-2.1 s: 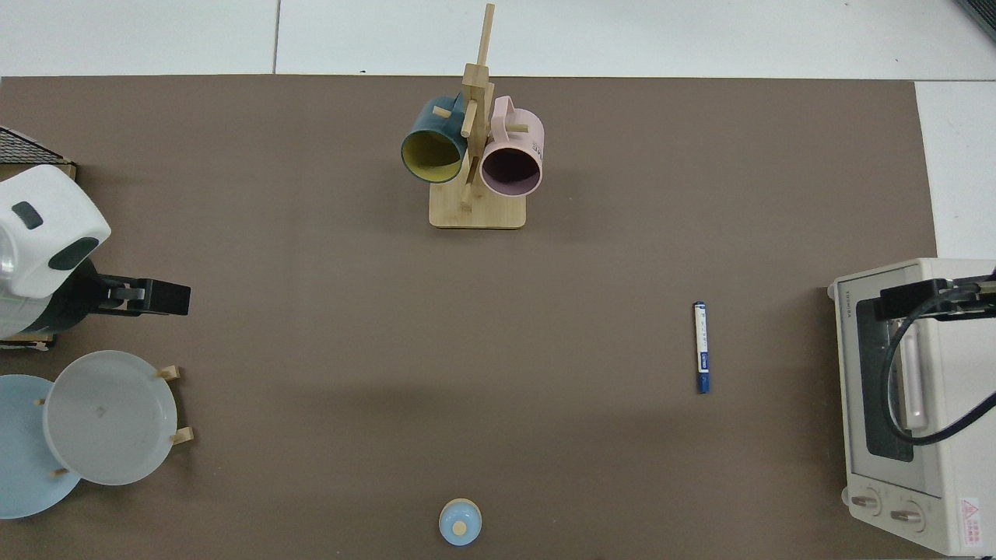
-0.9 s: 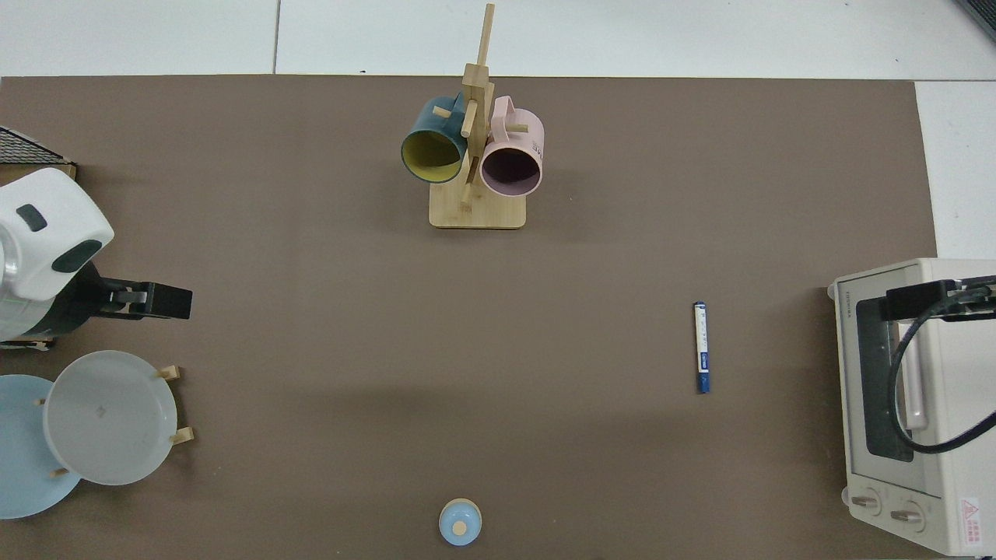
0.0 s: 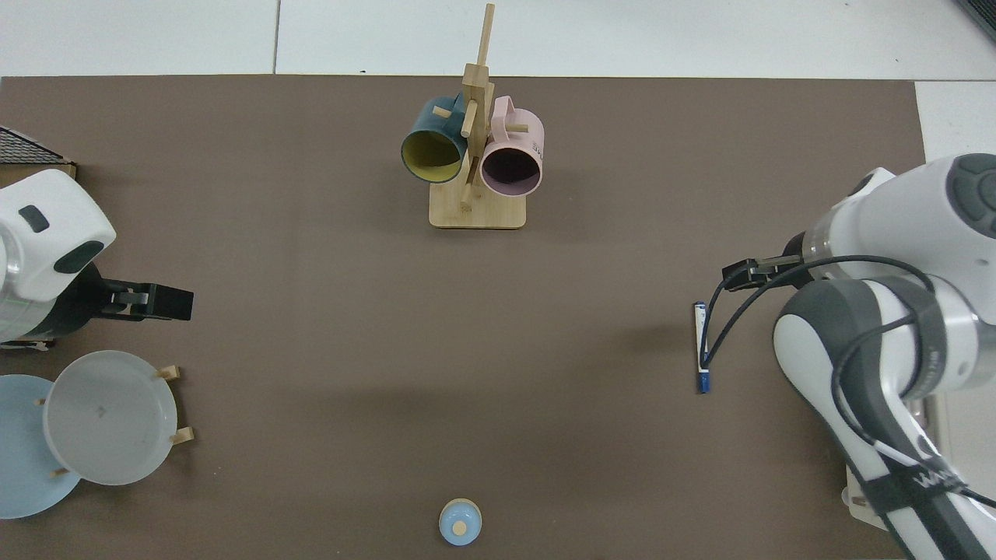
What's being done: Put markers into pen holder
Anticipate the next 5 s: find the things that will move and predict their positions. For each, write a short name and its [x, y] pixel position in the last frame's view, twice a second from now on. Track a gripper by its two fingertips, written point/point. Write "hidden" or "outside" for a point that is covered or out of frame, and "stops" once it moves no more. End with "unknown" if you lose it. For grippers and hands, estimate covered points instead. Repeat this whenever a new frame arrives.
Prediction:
blue and white marker: [702, 347] [702, 347] [702, 347] [702, 347] [702, 347] [702, 346] [704, 340] [680, 317] [634, 300] [591, 293] [500, 317]
robot's left gripper: [185, 310]/[101, 306] [186, 310]/[101, 306] [186, 310]/[102, 306] [207, 318]/[124, 308] [248, 326]/[176, 290] [302, 341]/[249, 286] [339, 356]/[300, 291] [368, 375]/[347, 304] [388, 384]/[376, 311] [406, 396]/[385, 328] [423, 410]/[396, 347]
robot's right gripper: [794, 283]/[729, 287] [748, 314]/[692, 316] [734, 329]/[679, 330] [728, 334]/[673, 333] [727, 330]/[676, 328] [713, 330]/[684, 329] [708, 320]/[699, 319] [698, 297]/[689, 293] [648, 281]/[640, 273] [613, 286]/[608, 275] [531, 313]/[526, 301]

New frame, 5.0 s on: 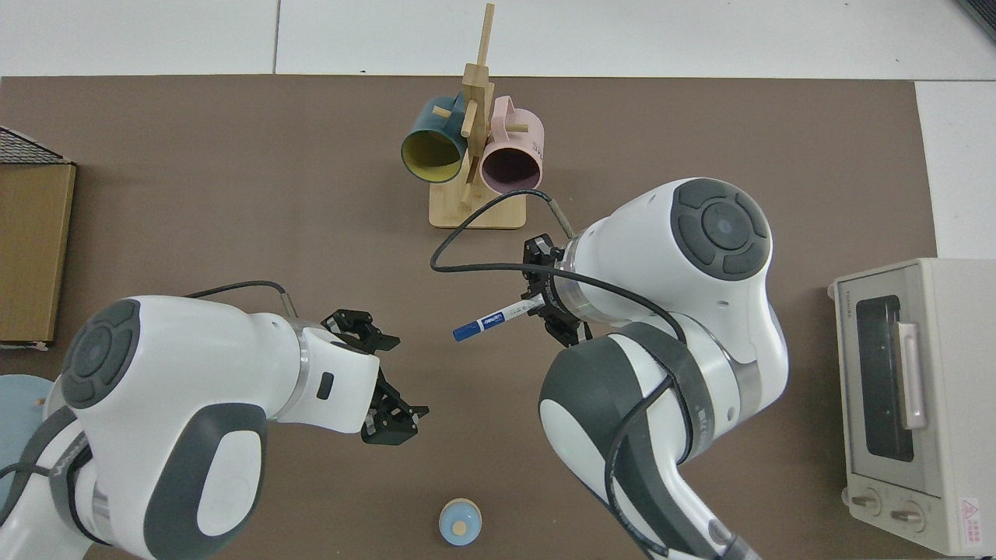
blue and white marker: [500, 317] [463, 339] [450, 350] [450, 350] [450, 350] [451, 351] [452, 357] [358, 362] [205, 364] hidden hidden
robot's left gripper: [423, 410]/[396, 347] [438, 419]/[408, 357] [444, 408]/[414, 346] [442, 390]/[426, 358] [435, 379]/[424, 358] [430, 372]/[424, 361] [432, 376]/[426, 364] [342, 391]/[336, 379] [150, 391]/[143, 379] outside outside
robot's right gripper: [531, 313]/[526, 301] [497, 336]/[492, 324] [485, 344]/[480, 332] [485, 344]/[480, 332] [485, 345]/[480, 333] [485, 346]/[480, 334] [497, 357]/[479, 313] [517, 358]/[488, 290] [666, 299]/[620, 240] [798, 282]/[730, 247] [956, 304]/[870, 299]

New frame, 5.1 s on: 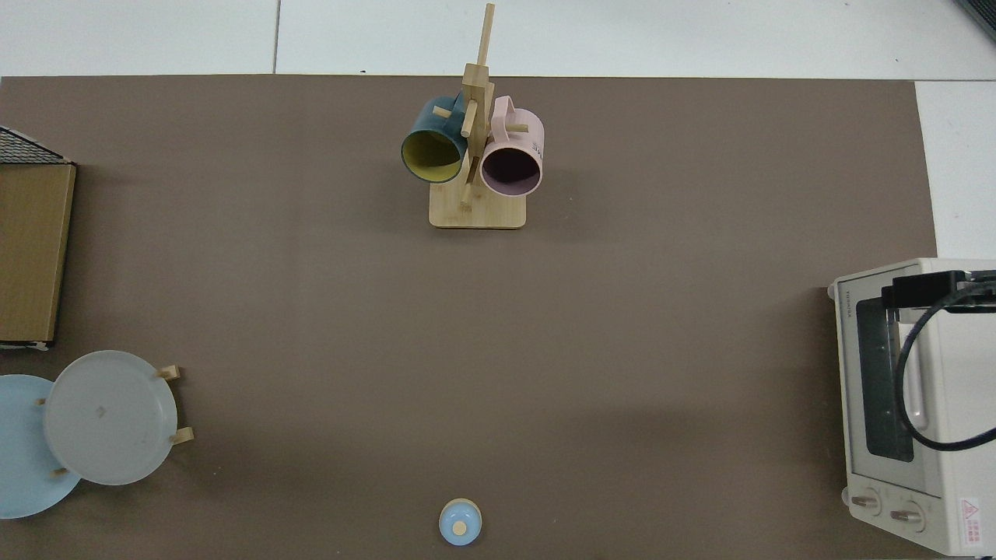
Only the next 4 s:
robot's left gripper: outside outside outside outside outside outside [8, 309]/outside [164, 300]/[97, 263] [183, 264]/[101, 255]
robot's right gripper: [970, 305]/[884, 302] [974, 309]/[887, 309] [948, 305]/[863, 307] [943, 300]/[858, 303] [943, 300]/[858, 303] [943, 300]/[858, 303] [936, 301]/[852, 304] [927, 302]/[845, 305] [927, 303]/[845, 305]

